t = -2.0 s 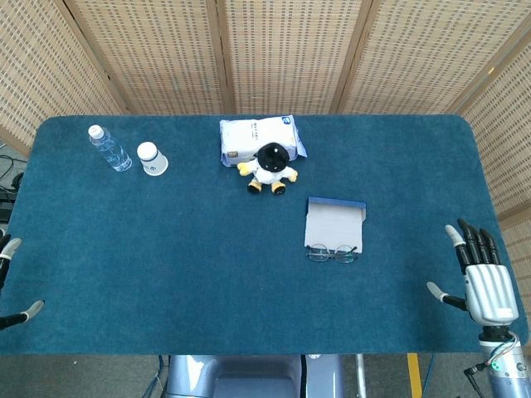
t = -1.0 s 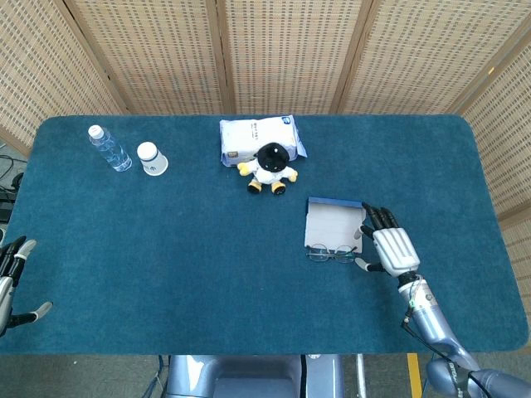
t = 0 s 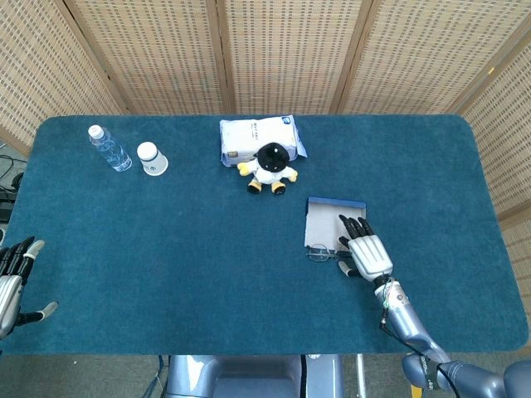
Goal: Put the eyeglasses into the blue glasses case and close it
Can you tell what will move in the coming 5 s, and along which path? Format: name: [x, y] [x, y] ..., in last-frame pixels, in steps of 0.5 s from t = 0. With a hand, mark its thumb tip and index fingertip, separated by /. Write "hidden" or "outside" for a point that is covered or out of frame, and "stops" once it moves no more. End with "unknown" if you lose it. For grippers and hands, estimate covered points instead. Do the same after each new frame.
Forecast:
thin-framed eyeglasses: [333, 254] [333, 254] [334, 254] [334, 246] [339, 231] [338, 222] [334, 214] stops
right robot hand: [339, 262]/[339, 243] [336, 260]/[337, 245] [335, 259]/[337, 248] [334, 255]/[335, 245] [342, 244]/[339, 227] [343, 238]/[338, 217] [338, 229]/[334, 209] [337, 227]/[331, 204] [340, 227]/[327, 186] [339, 233]/[325, 188] [334, 253]/[324, 223]

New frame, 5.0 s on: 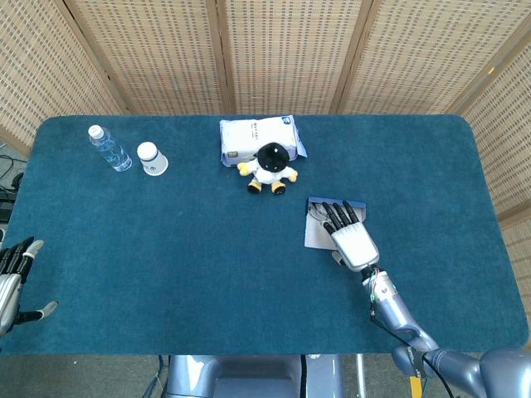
thin-framed eyeglasses: [332, 214] [332, 214] [332, 214] [332, 214] [333, 210] [334, 202] [336, 194] [336, 190] [336, 190] [339, 190] [343, 205]
blue glasses case: [335, 225] [335, 225] [335, 225] [335, 225] [335, 220] [337, 211] [338, 200] [338, 193] [338, 192] [341, 196] [345, 210]
right robot hand: [334, 253]/[324, 223] [330, 255]/[320, 229] [329, 252]/[321, 230] [329, 252]/[320, 230] [329, 247]/[321, 226] [332, 235]/[326, 215] [337, 224]/[333, 203] [340, 213]/[338, 192] [338, 211]/[335, 192] [340, 218]/[336, 197] [349, 230]/[343, 211]

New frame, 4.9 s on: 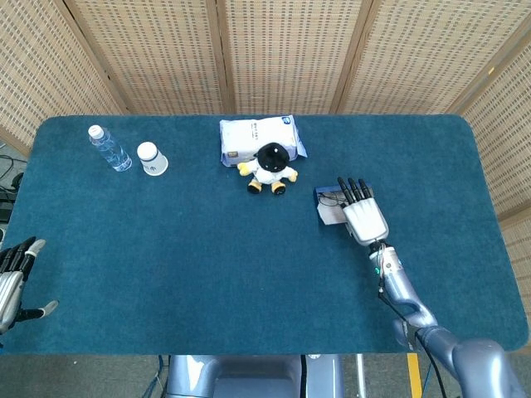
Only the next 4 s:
thin-framed eyeglasses: [343, 199] [345, 231] [349, 256] [347, 257] hidden hidden hidden hidden hidden
blue glasses case: [344, 204] [346, 236] [353, 258] [348, 256] stops
right robot hand: [347, 224]/[342, 205] [357, 253]/[348, 236] [354, 274]/[348, 262] [343, 269]/[332, 252] [343, 264]/[318, 233] [345, 265]/[314, 227] [342, 271]/[311, 234] [336, 270]/[315, 240] [335, 269]/[314, 234]

